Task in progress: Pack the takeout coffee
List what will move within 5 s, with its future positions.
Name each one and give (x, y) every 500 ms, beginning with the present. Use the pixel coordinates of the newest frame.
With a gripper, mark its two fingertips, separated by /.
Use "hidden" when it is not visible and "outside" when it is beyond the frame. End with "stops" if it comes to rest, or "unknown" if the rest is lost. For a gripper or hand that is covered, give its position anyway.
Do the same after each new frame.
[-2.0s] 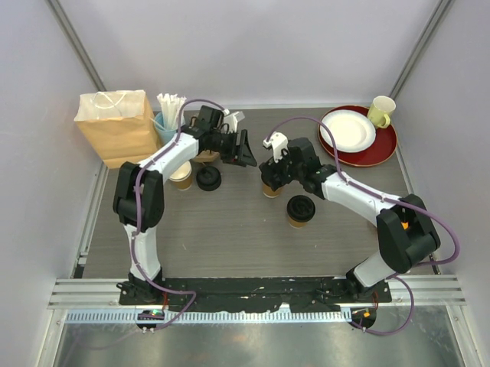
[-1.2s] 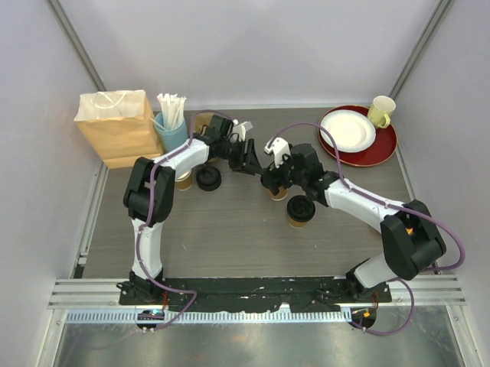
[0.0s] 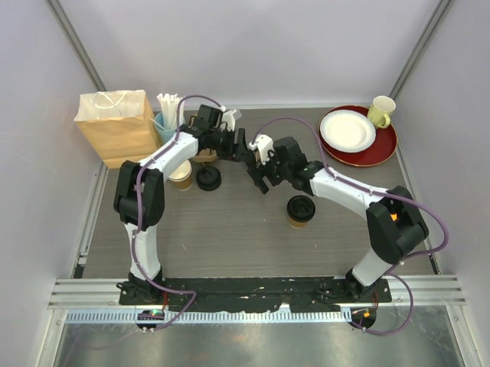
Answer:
brown coffee cup with black lid: (261, 163) (262, 150) (263, 137) (263, 137) (263, 138) (262, 140) (259, 149) (256, 158) (255, 171) (253, 175) (249, 174)
robot's left gripper: (240, 160)/(252, 161) (244, 139)/(264, 141) (246, 140)/(264, 143) (247, 134)/(264, 139) (249, 132)/(263, 140) (247, 137)/(259, 145) (251, 142)/(260, 151) (242, 139)/(255, 146) (228, 143)/(243, 146) (227, 154)/(241, 156) (221, 153)/(236, 156)
robot's right gripper: (257, 182)/(273, 165) (268, 145)/(288, 137) (270, 121)/(285, 125) (266, 126)/(276, 131) (265, 132)/(273, 137) (261, 145)/(269, 150) (258, 171)/(267, 173) (262, 178)/(277, 176) (252, 178)/(262, 158) (254, 188)/(257, 166) (252, 185)/(254, 164)

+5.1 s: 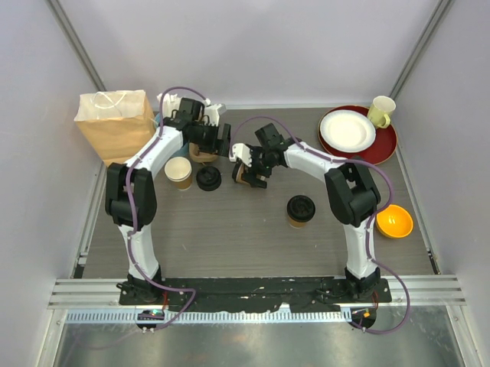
brown coffee cup with black lid: (247, 174) (249, 169) (249, 161) (247, 157) (246, 157) (243, 159) (240, 166) (242, 165) (245, 163) (246, 156) (248, 141)
robot's left gripper: (221, 154)/(236, 156) (226, 158)/(238, 162) (233, 148)/(246, 164) (235, 141)/(246, 161) (237, 145)/(244, 159) (235, 147)/(241, 159) (238, 160)/(240, 166) (236, 160)/(242, 171) (236, 154)/(248, 174) (232, 131)/(249, 148) (215, 124)/(227, 138)
robot's right gripper: (253, 186)/(255, 166) (255, 184)/(262, 167) (249, 174)/(257, 156) (244, 170)/(253, 151) (242, 169)/(252, 150) (238, 170)/(248, 153) (238, 179)/(248, 164) (240, 182)/(250, 168) (239, 178)/(250, 165) (240, 165)/(252, 150) (243, 154)/(253, 134)

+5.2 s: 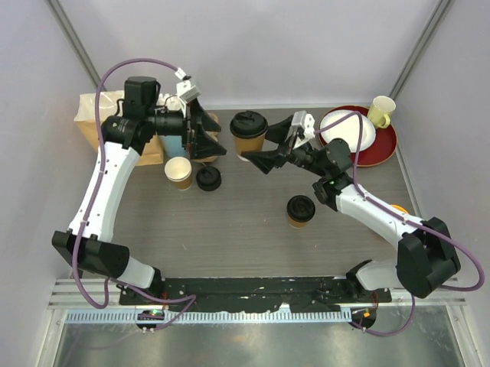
brown coffee cup with black lid: (248, 135) (245, 134) (242, 131) (240, 128) (240, 124) (240, 122) (238, 125) (237, 131) (242, 137) (232, 158) (210, 190)
robot's left gripper: (221, 129)/(226, 150) (238, 126)/(239, 148) (247, 114)/(245, 130) (248, 124)/(248, 143) (249, 120)/(248, 138) (248, 120)/(248, 136) (244, 119)/(246, 142) (234, 127)/(239, 153) (212, 131)/(220, 157) (189, 143)/(201, 167) (179, 156)/(198, 172)
robot's right gripper: (243, 152)/(251, 130) (240, 152)/(246, 129) (235, 141)/(243, 119) (230, 147)/(238, 126) (231, 140)/(239, 119) (230, 139)/(238, 118) (230, 141)/(239, 120) (230, 149)/(240, 128) (237, 148)/(249, 130) (226, 177)/(236, 159) (209, 207)/(215, 188)

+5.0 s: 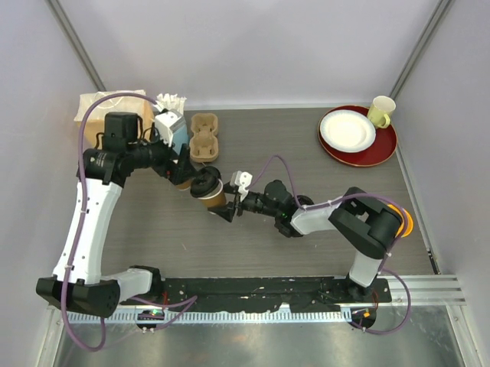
brown coffee cup with black lid: (209, 190) (203, 197) (196, 203) (195, 206) (197, 208) (200, 209) (203, 210) stops
robot's left gripper: (179, 157)/(198, 172) (180, 179)/(198, 193) (181, 184)/(197, 197) (182, 191)/(198, 203) (186, 189)/(201, 202) (194, 198)/(207, 210) (199, 202)/(212, 215) (197, 188)/(211, 204) (182, 180)/(199, 190) (175, 185)/(194, 191) (177, 185)/(194, 191)
robot's right gripper: (209, 207)/(215, 189) (197, 212)/(203, 194) (193, 216)/(198, 199) (194, 219)/(198, 202) (197, 222)/(201, 204) (199, 223)/(203, 205) (203, 230)/(209, 207) (210, 229)/(216, 205) (224, 234)/(224, 211) (201, 207)/(201, 197) (204, 216)/(204, 206)

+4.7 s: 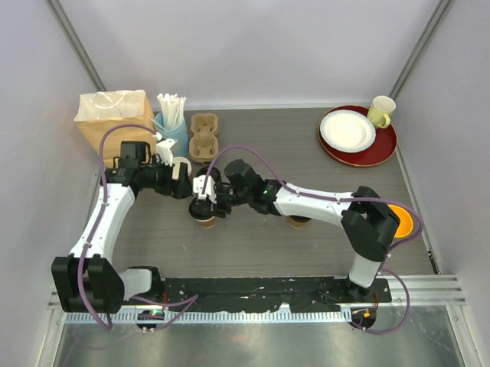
robot's left gripper: (176, 185)/(194, 191) (177, 186)/(194, 192) (183, 193)/(197, 198) (189, 198)/(201, 202) stops
robot's right gripper: (202, 213)/(202, 202) (205, 216)/(204, 205) (205, 217)/(204, 204) (205, 216)/(205, 204) (204, 216)/(204, 202) (206, 219)/(208, 198) (212, 216)/(211, 197) (217, 224)/(213, 209) (216, 220)/(213, 208) (214, 216)/(212, 208) (214, 228)/(210, 215)

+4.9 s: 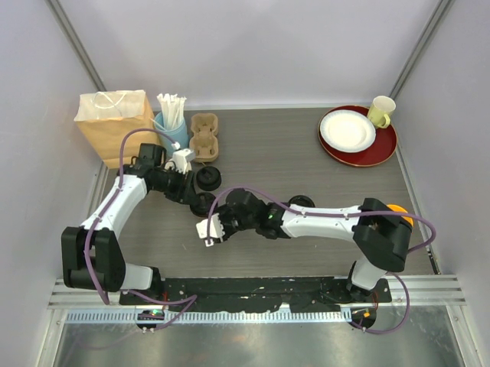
brown coffee cup with black lid: (204, 207) (205, 209) (203, 209) (202, 207) (203, 204) (204, 202) (210, 199) (215, 197) (217, 196) stops
robot's left gripper: (191, 198)/(199, 201) (191, 198)/(199, 202) (191, 198)/(198, 202) (191, 198)/(198, 201) (190, 196)/(198, 200) (185, 190)/(198, 196) (180, 190)/(192, 188) (193, 196)/(199, 194) (199, 195)/(204, 192) (202, 195)/(206, 193) (207, 192)/(208, 190)
robot's right gripper: (214, 226)/(211, 214) (198, 209)/(197, 197) (200, 214)/(199, 204) (201, 211)/(201, 201) (200, 207)/(201, 199) (200, 205)/(201, 198) (204, 200)/(206, 194) (211, 195)/(215, 190) stops

